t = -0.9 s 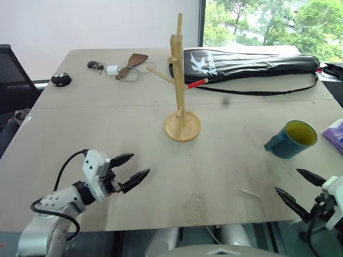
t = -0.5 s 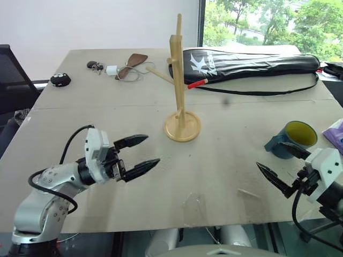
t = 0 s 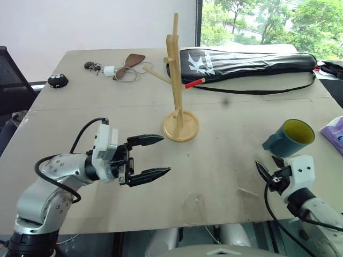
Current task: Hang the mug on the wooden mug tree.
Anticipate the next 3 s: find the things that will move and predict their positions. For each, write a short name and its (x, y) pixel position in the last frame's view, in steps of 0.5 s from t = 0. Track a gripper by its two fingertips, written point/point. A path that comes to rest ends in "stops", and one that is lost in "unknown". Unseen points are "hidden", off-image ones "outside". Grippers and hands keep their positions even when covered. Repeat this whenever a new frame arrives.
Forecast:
teal mug with yellow interior: (289, 138) (288, 137) (286, 135) (283, 131) (248, 89) (220, 76) (207, 77)
left gripper: (164, 138)/(171, 169) (167, 137)/(174, 167) (170, 140)/(175, 173) (173, 140)/(178, 174) (137, 126)/(152, 153) (122, 130)/(140, 157) (120, 134)/(138, 161)
right gripper: (255, 161)/(271, 155) (253, 150)/(271, 146) (256, 142)/(268, 140) (256, 139)/(264, 137) (224, 112)/(231, 108) (202, 101)/(206, 98) (193, 102)/(196, 98)

